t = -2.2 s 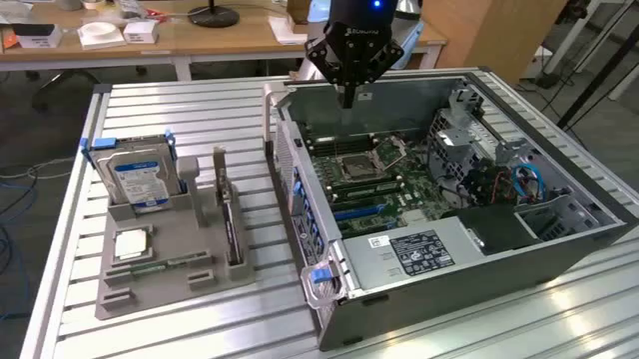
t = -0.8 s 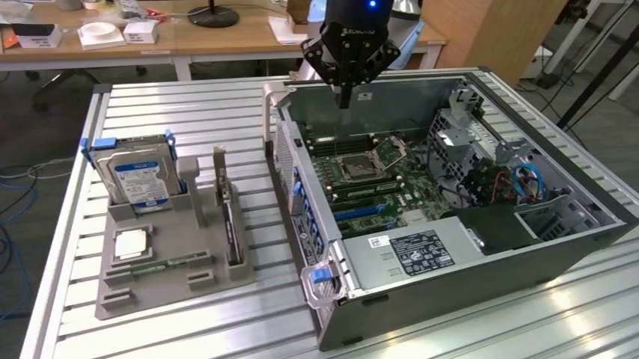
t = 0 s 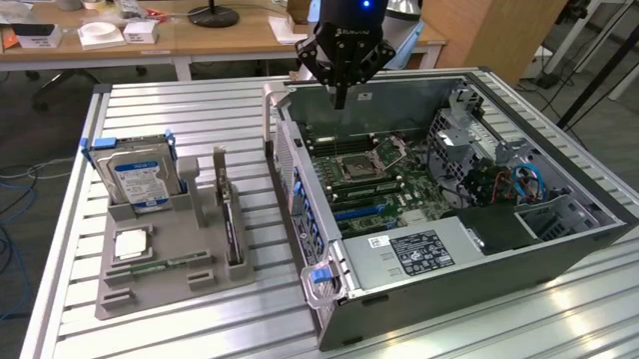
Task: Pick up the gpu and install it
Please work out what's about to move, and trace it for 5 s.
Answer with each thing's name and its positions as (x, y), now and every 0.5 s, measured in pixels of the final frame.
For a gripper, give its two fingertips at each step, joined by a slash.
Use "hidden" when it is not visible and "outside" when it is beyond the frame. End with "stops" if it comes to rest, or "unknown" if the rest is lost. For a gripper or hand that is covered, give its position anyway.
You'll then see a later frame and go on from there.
gripper: (336, 108)/(336, 108) (334, 108)/(333, 108) (332, 108)/(331, 108) (328, 108)/(328, 108) (325, 109)/(324, 109) (323, 109)/(322, 109) (321, 109)/(321, 109) stops

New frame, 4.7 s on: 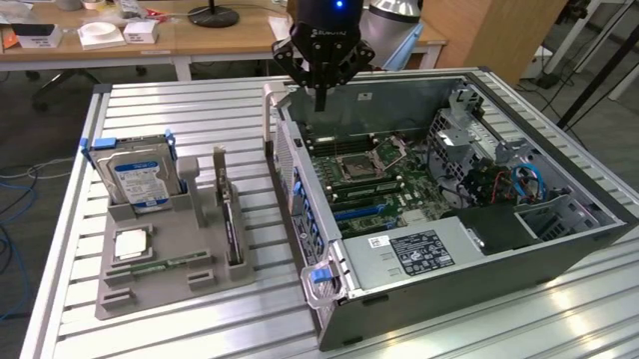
gripper: (317, 110)/(317, 110) (316, 110)/(315, 110) (314, 110)/(314, 110) (313, 110)/(313, 110) (311, 110)/(311, 110) (309, 110)/(309, 110) (308, 110)/(307, 110) stops

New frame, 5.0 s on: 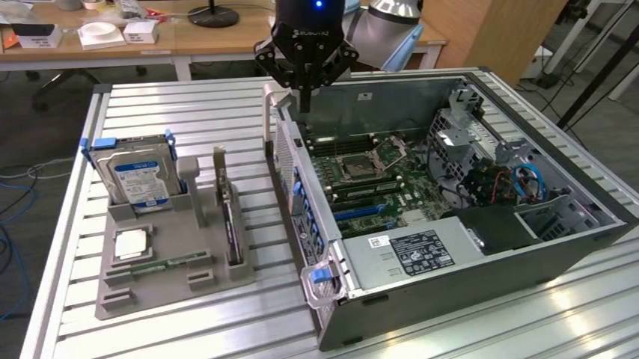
gripper: (303, 111)/(302, 111) (300, 111)/(300, 111) (297, 111)/(297, 111) (295, 112)/(294, 112) (292, 112)/(291, 112) (288, 112)/(288, 112) (285, 113)/(285, 113) (282, 113)/(281, 113) (279, 113)/(278, 113) (276, 114)/(275, 114) (273, 114)/(272, 114)

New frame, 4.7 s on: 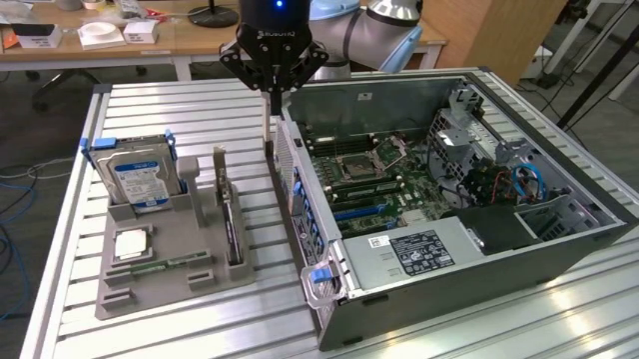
gripper: (275, 114)/(274, 114) (272, 114)/(271, 114) (269, 114)/(268, 114) (266, 115)/(265, 115) (263, 115)/(262, 115) (261, 115)/(260, 115) (258, 115)/(258, 115) (255, 115)/(255, 116) (252, 116)/(252, 116) (249, 116)/(249, 116) (247, 116)/(246, 116)

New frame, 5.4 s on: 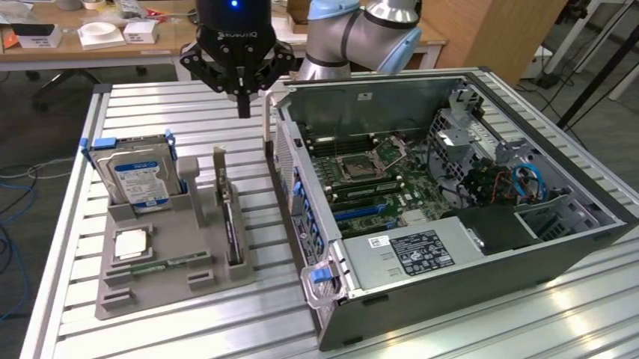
gripper: (245, 116)/(244, 116) (242, 117)/(242, 117) (240, 117)/(239, 117) (237, 117)/(237, 117) (234, 117)/(234, 117) (231, 118)/(231, 118) (229, 119)/(228, 119) (228, 120)/(227, 120) (228, 123)/(227, 123) (228, 128)/(228, 128) (226, 131)/(226, 131)

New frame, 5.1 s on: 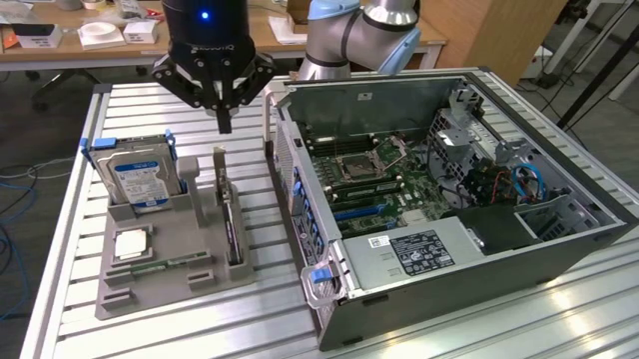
gripper: (226, 131)/(225, 131) (222, 133)/(222, 133) (219, 135)/(218, 135) (219, 135)/(218, 135) (219, 135)/(218, 135) (219, 137)/(218, 137) (219, 138)/(218, 138) stops

